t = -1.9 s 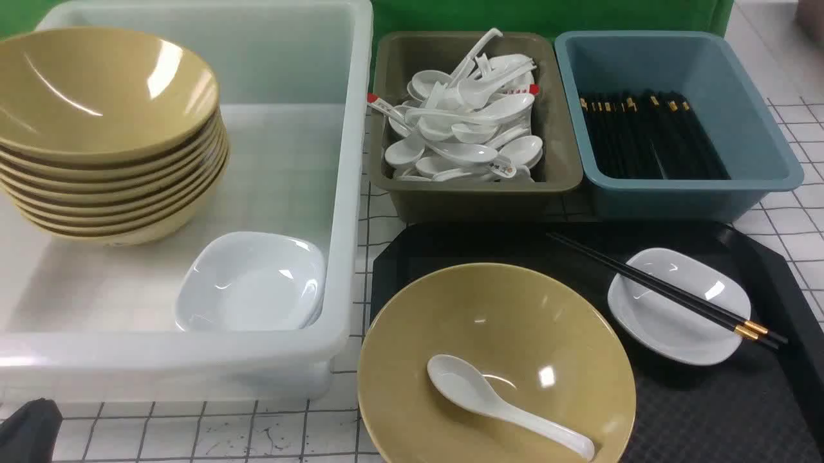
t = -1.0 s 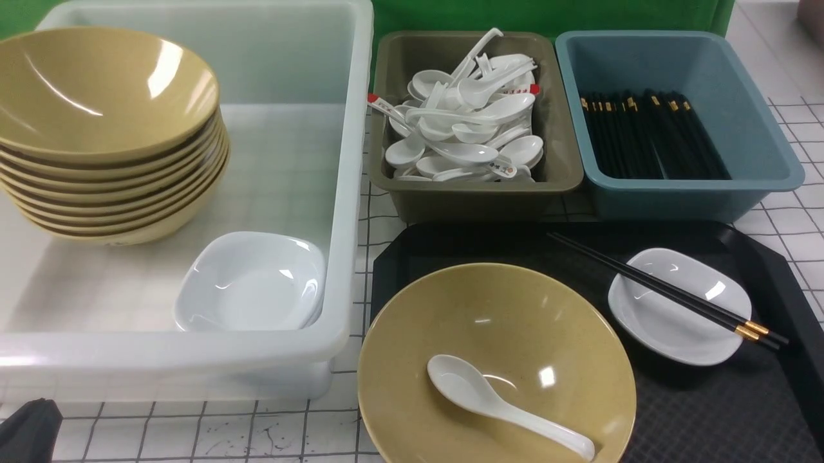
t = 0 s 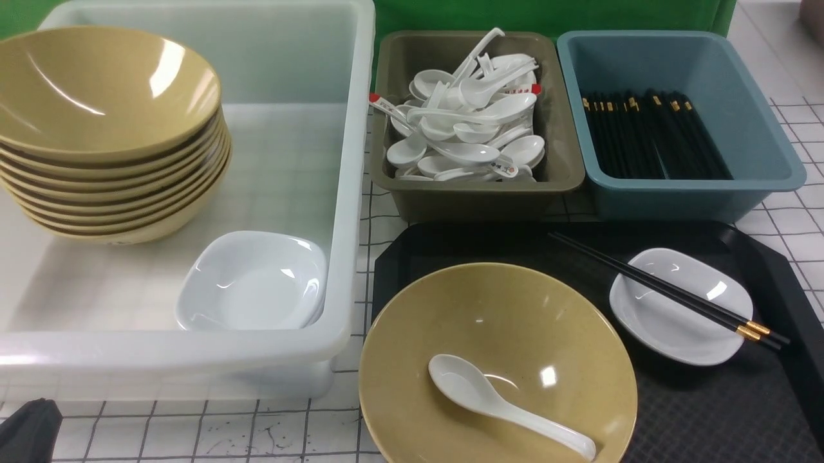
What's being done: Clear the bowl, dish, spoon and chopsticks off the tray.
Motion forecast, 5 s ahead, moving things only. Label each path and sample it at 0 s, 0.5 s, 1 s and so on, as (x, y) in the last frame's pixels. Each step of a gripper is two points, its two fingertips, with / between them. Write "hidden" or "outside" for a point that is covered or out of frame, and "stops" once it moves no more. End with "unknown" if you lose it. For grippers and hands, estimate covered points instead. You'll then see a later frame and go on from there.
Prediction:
black chopsticks with gold bands: (669, 291) (669, 291) (669, 291) (669, 291) (669, 291) (669, 291) (669, 291) (669, 291) (685, 279) (688, 205) (681, 90)
robot's left gripper: (46, 417)/(46, 417) (49, 416)/(49, 416) (85, 384)/(85, 384) (54, 339)/(54, 339) (53, 291)/(53, 291) (315, 276)/(315, 276) (385, 303)/(385, 303) (386, 301)/(386, 301) (385, 292)/(385, 292) (464, 180)/(464, 180) (516, 79)/(516, 79)
robot's right gripper: outside outside outside outside outside (740, 307)/(742, 305) (678, 303)/(685, 294) (661, 289)/(676, 260) (666, 297)/(671, 286) (690, 173)/(702, 164) (666, 77)/(680, 77)

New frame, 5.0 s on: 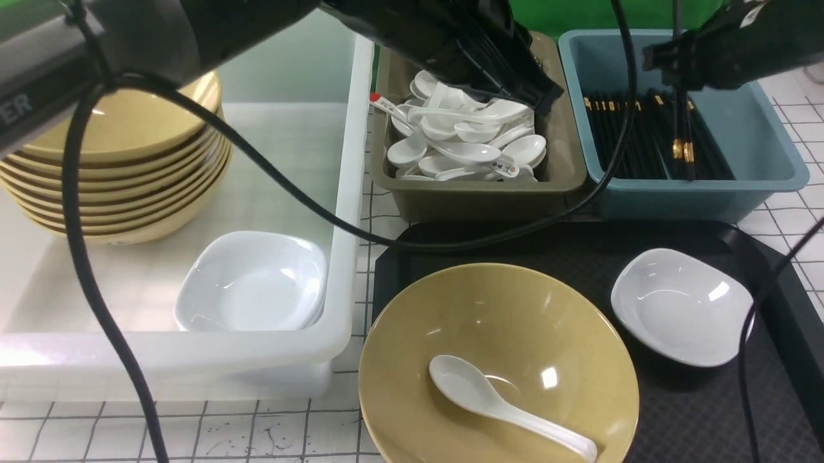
black chopsticks with gold bands: (681, 90) (656, 131) hidden hidden hidden hidden (653, 136) stops
white soup spoon: (505, 406) (505, 406) (505, 406) (495, 384) (483, 357) (464, 283) (468, 75) (450, 96) (475, 88) (500, 80) (515, 75)
large tan bowl: (498, 379) (498, 379) (498, 379) (498, 379) (498, 379) (498, 379) (498, 379) (502, 380) (519, 385) (536, 389) (521, 340)
robot's left gripper: (516, 79)/(516, 79) (374, 87)/(374, 87) (240, 284)/(240, 284) (206, 366)/(206, 366) (209, 361)/(209, 361) (259, 290)/(259, 290) (241, 106)/(241, 106) (315, 201)/(316, 201) (424, 216)/(462, 243) (465, 282)/(497, 320) (482, 307)/(483, 308)
robot's right gripper: (666, 77)/(680, 77) (671, 120)/(719, 111) (573, 219)/(612, 186) (514, 434)/(533, 374) (512, 451)/(527, 408) (476, 311)/(483, 294) (474, 65)/(489, 55) (462, 46)/(512, 30) (571, 54)/(578, 49) (707, 139)/(711, 136) (677, 194)/(680, 190)

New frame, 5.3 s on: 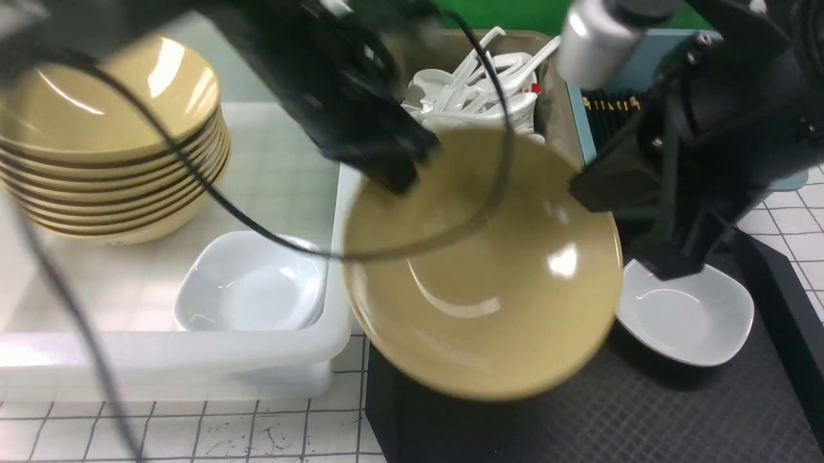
large tan bowl: (483, 262) (139, 23) (91, 84) stops
small white dish: (681, 306) (681, 306) (681, 306) (681, 306) (681, 306) (683, 308) (686, 311) (579, 219) (445, 103) (231, 201) (239, 259)
robot's left gripper: (403, 183)/(405, 184) outside outside outside (353, 109)/(403, 127) (575, 268)/(620, 295) (624, 291)/(663, 309) (628, 256)/(629, 257) (434, 15)/(436, 16) (111, 181)/(113, 181) (200, 246)/(205, 247)
robot's right gripper: (589, 197)/(592, 192) (500, 149)/(503, 143) (486, 170)/(489, 164) (524, 174)/(527, 168) (735, 307)/(739, 302) outside outside outside (690, 200)/(693, 194) (420, 295)/(422, 287) (410, 296)/(413, 289)

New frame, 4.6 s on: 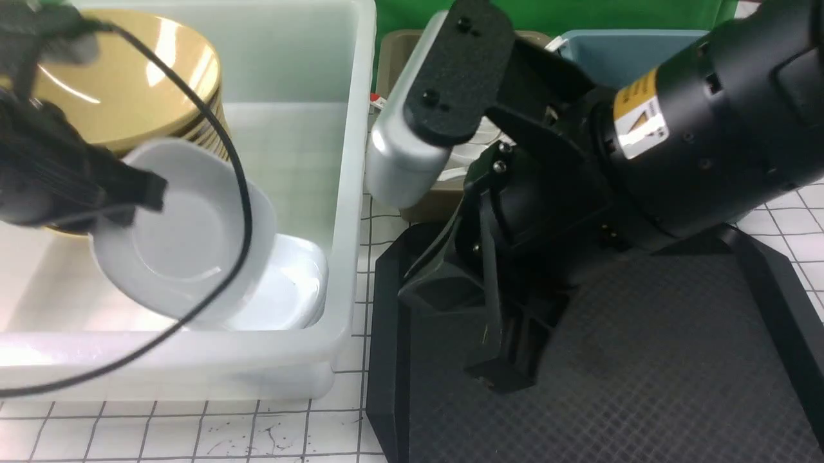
small white dish: (184, 232) (252, 266) (252, 275) stops
robot's left gripper: (123, 211)/(125, 211) (202, 253)/(212, 255) (152, 248)/(210, 263) (37, 316)/(52, 320) outside stops
robot's right gripper: (414, 300)/(417, 293) (410, 295)/(413, 289) (429, 293)/(431, 286) (621, 305)/(625, 298) (656, 284)/(660, 276) (652, 290)/(657, 282) (717, 312)/(721, 306) outside outside stops

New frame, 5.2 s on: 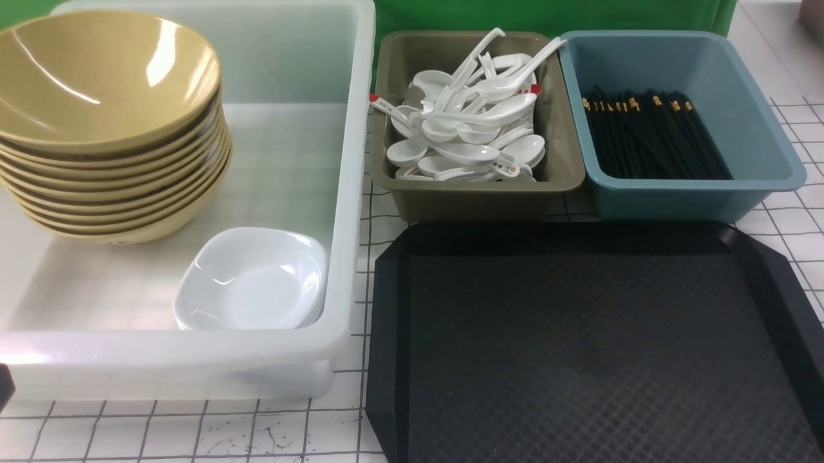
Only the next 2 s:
robot's left gripper: outside (10, 366)/(10, 366) (33, 417)/(33, 417) stops

